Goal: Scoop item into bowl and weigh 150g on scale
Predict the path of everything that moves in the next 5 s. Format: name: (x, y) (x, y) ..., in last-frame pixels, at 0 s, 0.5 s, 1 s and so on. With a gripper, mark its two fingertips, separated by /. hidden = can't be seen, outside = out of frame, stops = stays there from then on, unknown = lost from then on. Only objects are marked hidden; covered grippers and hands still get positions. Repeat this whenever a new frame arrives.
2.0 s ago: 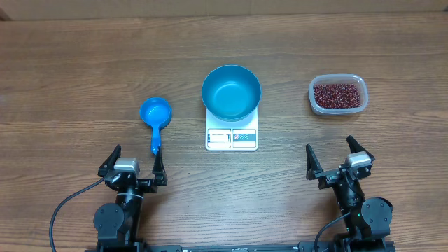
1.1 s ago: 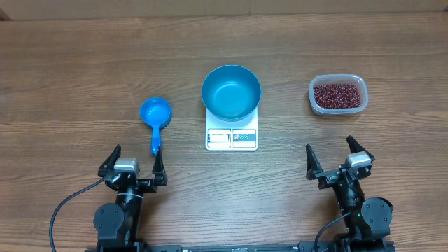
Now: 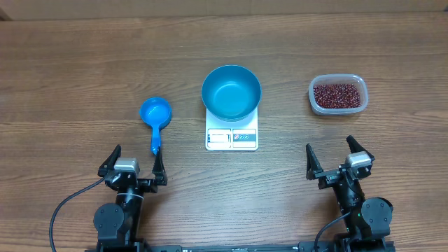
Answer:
robot's left gripper: (121, 147)/(159, 148) (121, 147)/(159, 148) (121, 147)/(159, 148) (121, 147)/(159, 148) (121, 147)/(159, 148) (121, 147)/(159, 148) (121, 146)/(158, 147) (116, 144)/(155, 145) (99, 136)/(143, 136) (92, 102)/(138, 104) (98, 93)/(139, 93)

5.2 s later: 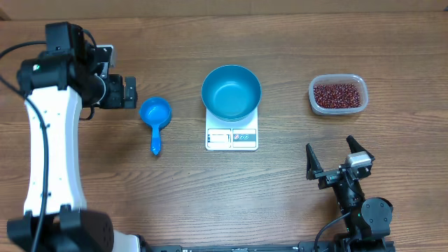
robot's left gripper: (99, 99)/(137, 98) (112, 110)/(145, 107) (118, 115)/(149, 112) (118, 107)/(149, 104) (117, 105)/(148, 103) (122, 114)/(152, 112) (120, 113)/(150, 113) (126, 108)/(157, 111) (127, 107)/(157, 110) stops

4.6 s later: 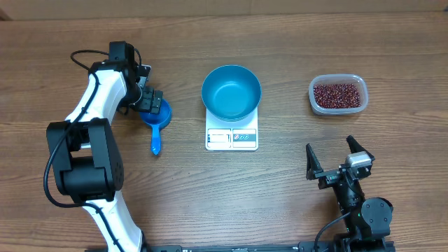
blue plastic scoop: (155, 118) (156, 118) (156, 118) (156, 118) (156, 118) (156, 118) (157, 117) (159, 116) (154, 107) (154, 76) (164, 52)
robot's left gripper: (127, 104)/(157, 108) (127, 103)/(158, 107) (133, 102)/(163, 105) (133, 101)/(163, 104) (135, 107)/(163, 110) (139, 109)/(159, 111) (144, 109)/(154, 110) (149, 109)/(149, 110) (144, 104)/(144, 104) (122, 55)/(122, 55) (154, 57)/(154, 57)

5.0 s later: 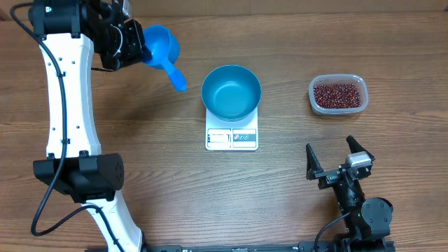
blue plastic scoop: (163, 52) (171, 57) (204, 70) (227, 78) (230, 78) (230, 78) (231, 79) (233, 78) (238, 76) (259, 87) (266, 88)
robot's left gripper: (152, 56)/(152, 56) (161, 64)/(161, 64) (184, 79)/(185, 79) (203, 85)/(203, 85) (204, 86)/(204, 85) (204, 86)/(204, 85) (205, 86)/(205, 86) (207, 87)/(207, 87) (214, 90)/(214, 90) (236, 100)/(236, 100) (241, 99)/(241, 99)
robot's right gripper: (309, 146)/(346, 137) (309, 146)/(346, 137) (309, 146)/(346, 137) (309, 146)/(346, 137) (311, 142)/(349, 134) (321, 145)/(350, 135) (284, 145)/(295, 120) (283, 99)/(284, 104) (283, 82)/(281, 94) (284, 82)/(284, 91) (285, 85)/(285, 90)

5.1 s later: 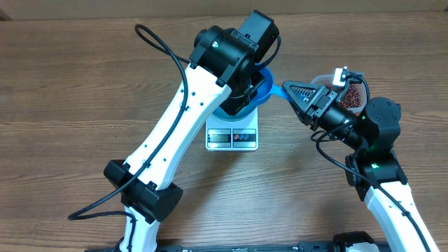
blue plastic scoop: (266, 88) (266, 87) (267, 87) (267, 88) (266, 87) (265, 87) (265, 88) (265, 88) (276, 90) (301, 96) (327, 102)
robot's left gripper: (241, 99)/(241, 99) (241, 99)/(241, 99) (242, 100)/(242, 99) (243, 100)/(243, 100) (241, 100)/(241, 100) (241, 100)/(241, 100) (230, 113)/(251, 87) (226, 110)/(254, 81) (192, 83)/(233, 61) (144, 61)/(192, 58) (134, 58)/(184, 57)
robot's right gripper: (285, 85)/(285, 90) (284, 86)/(285, 90) (285, 88)/(285, 89) (285, 87)/(286, 88) (286, 84)/(287, 89) (287, 86)/(287, 86) (287, 86)/(287, 86) (287, 88)/(287, 88) (287, 91)/(287, 91) (294, 88)/(294, 88) (343, 92)/(343, 92)

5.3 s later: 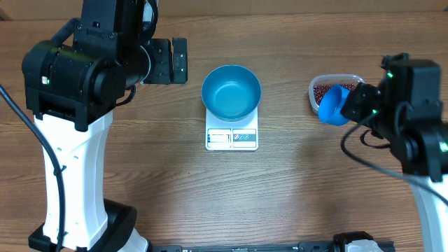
blue plastic scoop: (342, 105) (358, 102) (370, 99) hidden hidden hidden (349, 94) hidden hidden hidden (346, 94)
robot's left gripper: (133, 57)/(182, 57) (145, 57)/(192, 64) (184, 62)/(220, 79) (197, 71)/(228, 93) stops
robot's right gripper: (352, 97)/(352, 97) (367, 94)/(367, 94) (374, 82)/(374, 82) (368, 73)/(368, 73) (361, 74)/(361, 74) (347, 77)/(347, 77) (347, 80)/(347, 80) (345, 81)/(345, 81) (344, 81)/(344, 81) (342, 83)/(342, 83) (338, 84)/(338, 84)

